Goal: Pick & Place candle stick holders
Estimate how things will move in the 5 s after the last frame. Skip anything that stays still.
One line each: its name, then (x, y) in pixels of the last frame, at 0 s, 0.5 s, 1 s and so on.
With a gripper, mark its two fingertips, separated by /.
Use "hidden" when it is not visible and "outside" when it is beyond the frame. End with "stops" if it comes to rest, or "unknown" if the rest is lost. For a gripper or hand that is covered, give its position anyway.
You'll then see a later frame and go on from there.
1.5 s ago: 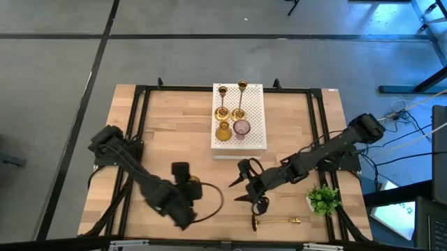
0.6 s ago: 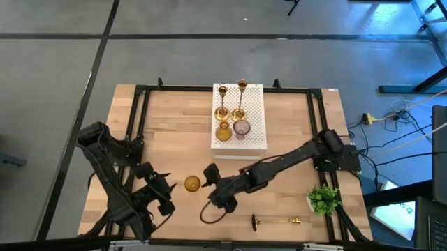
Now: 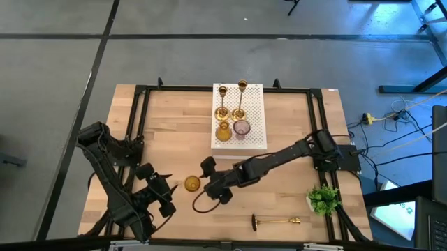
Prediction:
amber glass candle holder: (192, 183) (192, 183) (192, 183) (193, 183) (193, 183) (197, 183) (200, 182) (203, 182) (205, 183) (210, 186) (210, 186)
robot's left gripper: (172, 175)/(177, 184) (170, 183)/(175, 192) (168, 187)/(169, 189) (175, 182)/(176, 189) (186, 180)/(186, 187) (191, 179)/(191, 186) (194, 178)/(194, 184) (197, 178)/(196, 185) (202, 183)/(200, 189) (210, 186)/(208, 193) (200, 188)/(198, 194)
robot's right gripper: (205, 187)/(200, 177) (207, 189)/(202, 179) (212, 189)/(207, 179) (214, 189)/(209, 179) (212, 189)/(209, 178) (215, 189)/(213, 177) (219, 185)/(217, 173) (222, 184)/(221, 173) (224, 184)/(224, 173) (225, 185)/(225, 174) (232, 184)/(231, 173)

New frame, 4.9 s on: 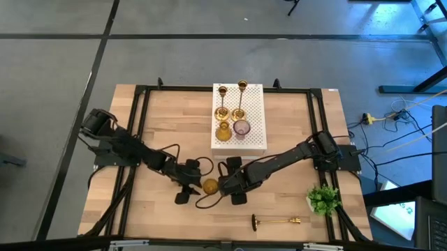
amber glass candle holder: (210, 186) (210, 186) (210, 186) (210, 186) hidden hidden hidden hidden hidden (250, 172) hidden
robot's right gripper: (230, 185)/(229, 174) (236, 183)/(234, 172) (226, 200)/(219, 190) (220, 194)/(213, 184) (220, 194)/(212, 185) (218, 193)/(211, 184) (220, 189)/(216, 184) (224, 186)/(223, 184) (239, 187)/(238, 186) (260, 171)/(260, 170) (262, 149)/(262, 147)

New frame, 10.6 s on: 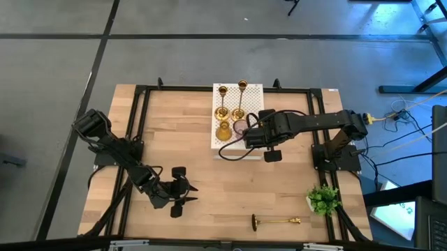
robot's left gripper: (198, 191)/(198, 198) (198, 191)/(198, 198) (198, 191)/(198, 198) (198, 191)/(198, 198) (198, 190)/(198, 198) (198, 190)/(198, 198) (198, 190)/(198, 198) (198, 190)/(198, 198) (198, 190)/(198, 198) (199, 191)/(198, 198) (200, 209)/(198, 216)
robot's right gripper: (265, 138)/(265, 136) (265, 138)/(264, 132) (262, 138)/(261, 132) (259, 139)/(258, 133) (259, 139)/(258, 133) (260, 138)/(259, 130) (260, 137)/(259, 127) (259, 150)/(258, 140) (278, 199)/(275, 188) (287, 232)/(286, 220) outside/(279, 240)

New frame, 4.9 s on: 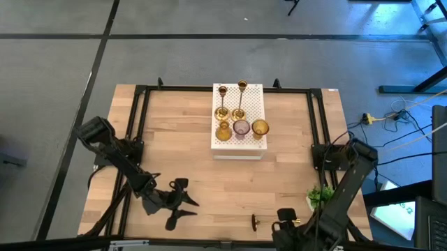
tall brass candlestick: (275, 222) (275, 222) (275, 222) (275, 222) (275, 222) (277, 220) (255, 214) (249, 212) (244, 211) (237, 208) (230, 205)
robot's left gripper: (199, 206)/(197, 213) (205, 212)/(203, 220) (206, 216)/(203, 223) (206, 216)/(203, 223) (205, 216)/(202, 224) (204, 217)/(201, 224) (202, 218)/(200, 226) (200, 221)/(197, 230) (201, 222)/(198, 230) (206, 229)/(205, 238) (212, 215)/(214, 219)
robot's right gripper: (281, 250)/(278, 238) (279, 246)/(278, 235) (282, 235)/(281, 225) (281, 228)/(280, 218) (282, 220)/(282, 218) (285, 217)/(285, 216) (263, 211)/(263, 210) (248, 212)/(249, 211) (248, 215)/(248, 214) (246, 209)/(247, 208) (236, 214)/(236, 213)

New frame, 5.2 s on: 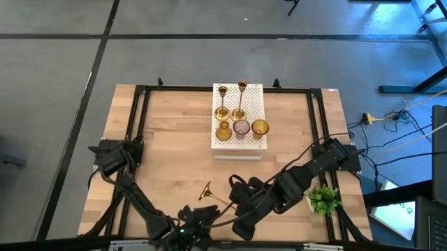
tall brass candlestick: (227, 204) (228, 202) (228, 199) (229, 196) (229, 194) (228, 192) (227, 193) (225, 197) (227, 202) (223, 208) (214, 211)
robot's left gripper: (217, 207)/(219, 211) (214, 214)/(216, 218) (217, 213)/(219, 216) (225, 202)/(225, 204) (230, 191)/(229, 193) (229, 189)/(229, 190) (229, 189)/(229, 190) (228, 191)/(228, 192) (229, 198)/(229, 199) (225, 201)/(225, 202) (214, 209)/(214, 209)
robot's right gripper: (236, 213)/(236, 212) (239, 207)/(239, 206) (239, 208)/(240, 207) (237, 204)/(238, 203) (235, 201)/(236, 200) (236, 202)/(236, 201) (236, 202)/(237, 200) (232, 207)/(233, 201) (224, 214)/(223, 202) (235, 219)/(234, 206) (248, 225)/(248, 213)

